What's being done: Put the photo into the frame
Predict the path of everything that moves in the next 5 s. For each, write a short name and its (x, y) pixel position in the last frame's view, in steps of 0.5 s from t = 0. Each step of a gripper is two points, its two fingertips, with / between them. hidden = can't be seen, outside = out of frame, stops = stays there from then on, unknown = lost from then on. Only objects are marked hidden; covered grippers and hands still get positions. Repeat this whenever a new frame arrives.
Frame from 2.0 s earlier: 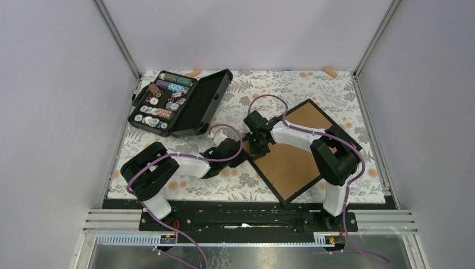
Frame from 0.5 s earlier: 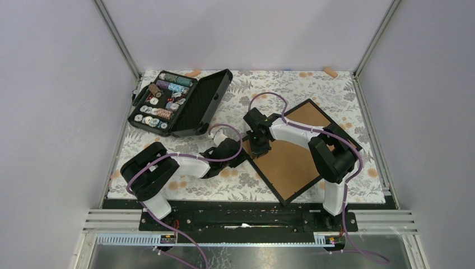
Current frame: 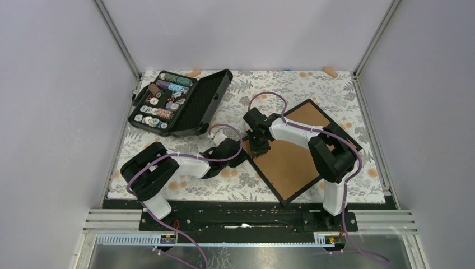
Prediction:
black picture frame with brown backing: (298, 147) (298, 147) (298, 147) (298, 147) (298, 147) (298, 147) (297, 145) (295, 141) (295, 141) (291, 145) (281, 153)
robot's left gripper: (245, 157)/(247, 156) (245, 157)/(247, 156) (245, 157)/(247, 156) (245, 157)/(246, 156) (232, 164)/(240, 162) (228, 160)/(243, 162) (227, 163)/(242, 169) (245, 139)/(264, 145) (244, 124)/(262, 130) (248, 148)/(265, 151) (242, 168)/(259, 171)
robot's right gripper: (253, 157)/(256, 156) (253, 157)/(256, 157) (253, 158)/(256, 158) (255, 158)/(258, 157) (268, 148)/(284, 148) (330, 150)/(344, 165) (335, 156)/(344, 168) (333, 136)/(346, 146) (331, 134)/(345, 146) (326, 131)/(340, 143) (293, 115)/(308, 122)

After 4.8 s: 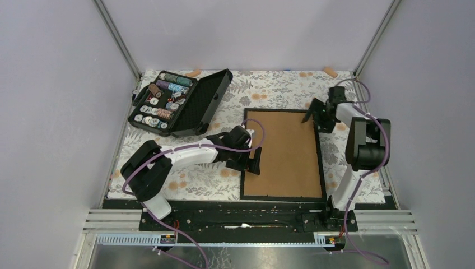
robot's left gripper: (242, 169)/(259, 172) (236, 163)/(254, 167) (231, 179)/(237, 178) (232, 180)/(239, 179) (239, 177)/(244, 176) (240, 177)/(243, 176) stops
robot's right gripper: (303, 122)/(318, 130) (300, 113)/(319, 117) (258, 164)/(272, 163) (245, 179)/(254, 178) (246, 177)/(251, 177) (246, 178)/(250, 178) (247, 179)/(249, 179) (248, 179)/(250, 179) stops

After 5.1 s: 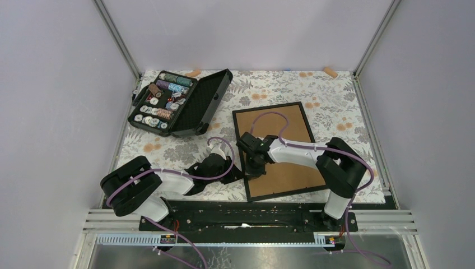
robot's right gripper: (251, 178)/(251, 178) (252, 180)/(252, 180) (259, 176)/(263, 175) (260, 158)/(276, 159) (251, 158)/(258, 158) (248, 161)/(254, 160) (248, 162)/(253, 161) stops

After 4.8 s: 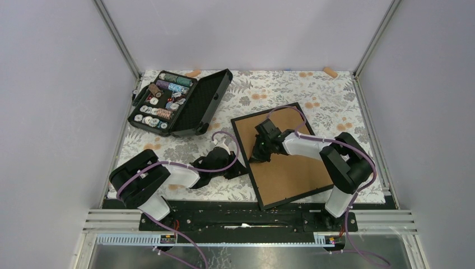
robot's left gripper: (246, 172)/(248, 171) (246, 172)/(247, 171) (246, 171)/(247, 171) (246, 172)/(247, 171) (243, 171)/(245, 171) (236, 173)/(240, 172) (245, 171)/(251, 170) stops
robot's right gripper: (250, 162)/(250, 162) (253, 156)/(259, 156) (250, 160)/(259, 160) (250, 161)/(259, 160) (249, 161)/(258, 159) (250, 160)/(257, 159) (249, 160)/(258, 159) (249, 160)/(259, 159) (250, 163)/(260, 162) (250, 162)/(259, 160) (248, 160)/(256, 159)

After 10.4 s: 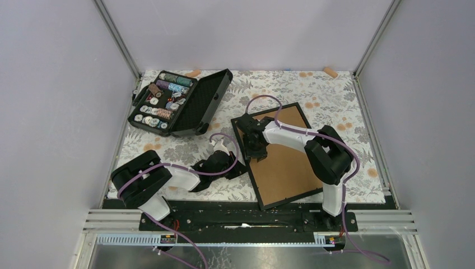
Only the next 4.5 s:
robot's left gripper: (247, 170)/(247, 169) (247, 170)/(247, 169) (247, 169)/(247, 169) (246, 170)/(247, 169) (246, 169)/(247, 169) (225, 172)/(232, 171) (214, 173)/(226, 173) (214, 170)/(227, 171) (210, 155)/(223, 155) (206, 151)/(220, 150)
robot's right gripper: (250, 161)/(257, 161) (250, 161)/(253, 161) (251, 162)/(251, 162) (253, 162)/(253, 162) (256, 158)/(256, 158) (258, 168)/(275, 163) (244, 159)/(256, 156) (243, 156)/(246, 155) (249, 155)/(249, 155) (254, 150)/(273, 148)

